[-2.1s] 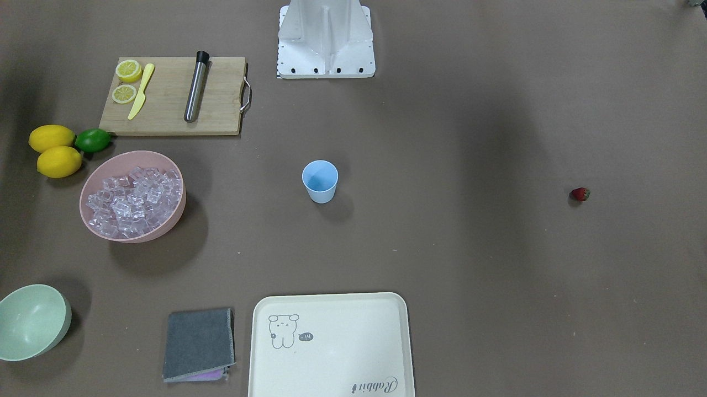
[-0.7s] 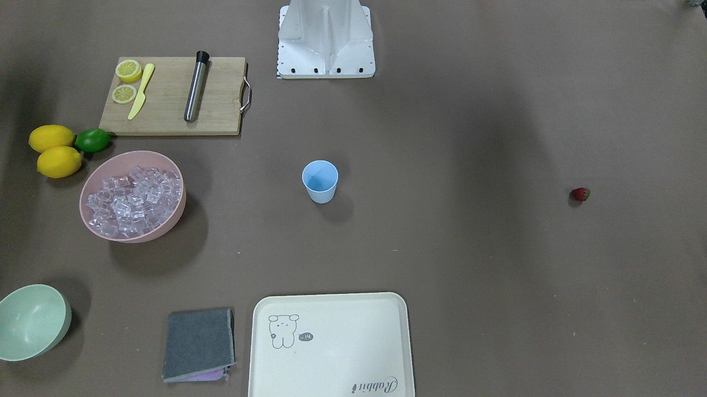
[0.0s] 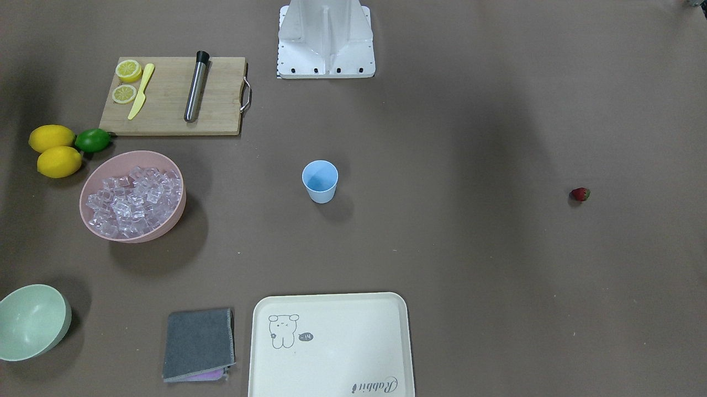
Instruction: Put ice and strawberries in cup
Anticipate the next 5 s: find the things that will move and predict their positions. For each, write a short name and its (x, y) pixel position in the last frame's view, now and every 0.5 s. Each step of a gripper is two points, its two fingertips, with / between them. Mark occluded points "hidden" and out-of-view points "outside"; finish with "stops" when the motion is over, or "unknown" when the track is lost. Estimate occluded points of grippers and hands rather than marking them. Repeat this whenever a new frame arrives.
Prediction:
clear ice cube: (131, 206) (131, 206) (131, 206) (131, 206) (131, 206) (131, 206) (132, 207) (133, 208) (140, 204) (149, 197) (203, 185)
robot's right gripper: outside outside outside (99, 198)/(54, 203) (143, 203)/(100, 207) (148, 210)/(106, 211) (146, 211)/(111, 212) (145, 211)/(129, 211) (138, 203)/(121, 205) (149, 195)/(131, 199) (217, 186)/(199, 191)

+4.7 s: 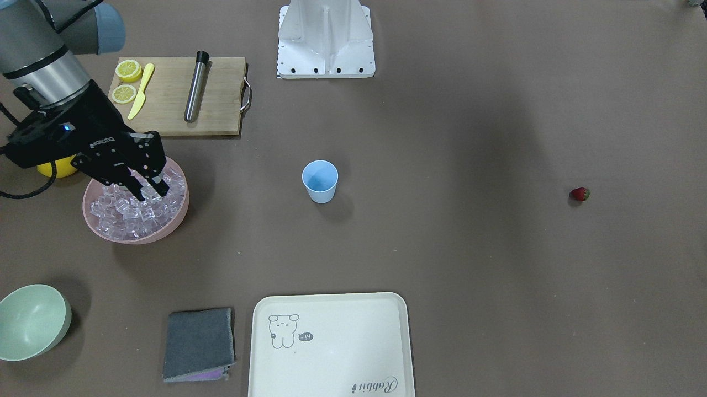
clear ice cube: (152, 195) (227, 180) (269, 173) (290, 173) (310, 172) (320, 176) (318, 183) hidden hidden hidden hidden
robot's right gripper: (168, 194)/(149, 198) (241, 182)/(223, 187) (299, 164)/(283, 170) (319, 167)/(303, 172) (327, 173)/(311, 178) (331, 168)/(314, 174) (327, 169)/(304, 177) (278, 175)/(242, 185) (197, 188)/(151, 196) (141, 202)/(94, 204) (176, 199)/(132, 201)

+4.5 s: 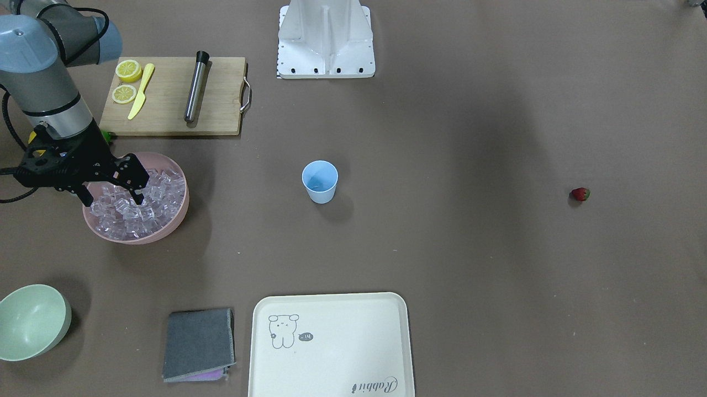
clear ice cube: (146, 197) (146, 197) (146, 197) (146, 197) (146, 197) (146, 197) (138, 197) (142, 194) (160, 190) (188, 184) (248, 168)
robot's right gripper: (142, 202)/(95, 204) (178, 199)/(134, 201) (165, 195)/(121, 196) (156, 196)/(112, 196) (171, 195)/(129, 194) (165, 198)/(130, 197) (155, 199)/(138, 198) (134, 201)/(118, 201) (143, 194)/(126, 195) (201, 188)/(184, 191) (263, 168)/(247, 173)

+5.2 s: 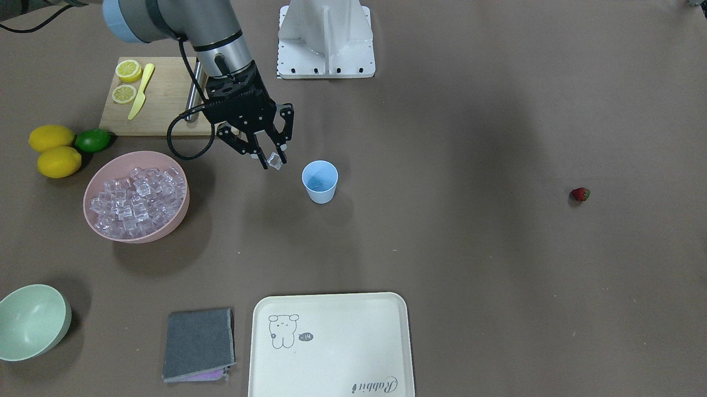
clear ice cube: (275, 161) (291, 164) (306, 166) (319, 169) hidden hidden hidden hidden hidden hidden hidden
robot's right gripper: (283, 162)/(268, 167) (299, 158)/(285, 163) (316, 162)/(302, 167) (327, 169)/(313, 174) (335, 162)/(308, 173) (329, 155)/(289, 171) (279, 169)/(236, 183) (214, 185)/(169, 195) (148, 198)/(99, 201) (133, 197)/(86, 197) (159, 192)/(114, 195)

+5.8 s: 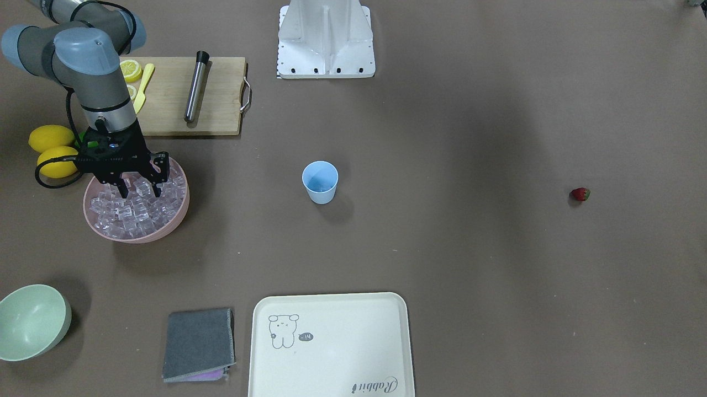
clear ice cube: (143, 191) (139, 190) (135, 190) (168, 183) (215, 174) (261, 164) (292, 162) (310, 165) (315, 171) (317, 177) (317, 183)
robot's right gripper: (160, 194)/(125, 196) (151, 197)/(136, 198) (146, 195)/(132, 196) (166, 199)/(151, 202) (223, 186)/(208, 190) (275, 167)/(261, 172) (300, 166)/(287, 171) (321, 169)/(309, 174) (323, 176)/(311, 181) (328, 176)/(314, 182) (336, 164)/(299, 182)

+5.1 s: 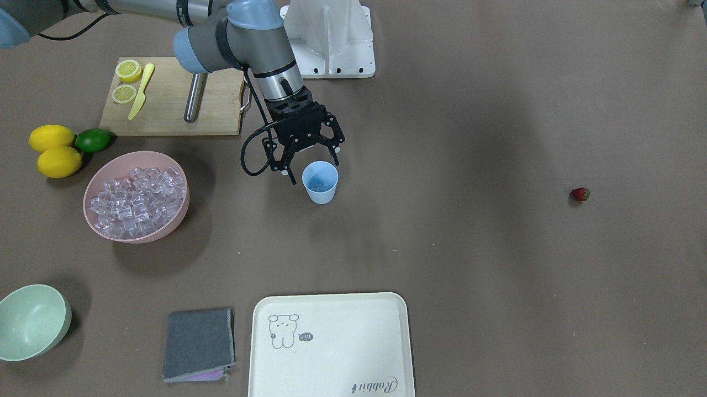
robot's left gripper: outside outside/(695, 158) (699, 176)/(655, 172) (647, 190)/(609, 185) (639, 200)/(602, 195) (636, 206)/(597, 202) (635, 207)/(596, 202) (634, 207)/(595, 202) (634, 207)/(595, 203) (627, 207)/(589, 202) (619, 208)/(581, 203)
robot's right gripper: (335, 165)/(296, 182) (299, 174)/(258, 191) (239, 196)/(194, 213) (188, 208)/(140, 224) (101, 210)/(49, 227) (24, 212)/outside outside outside outside outside outside

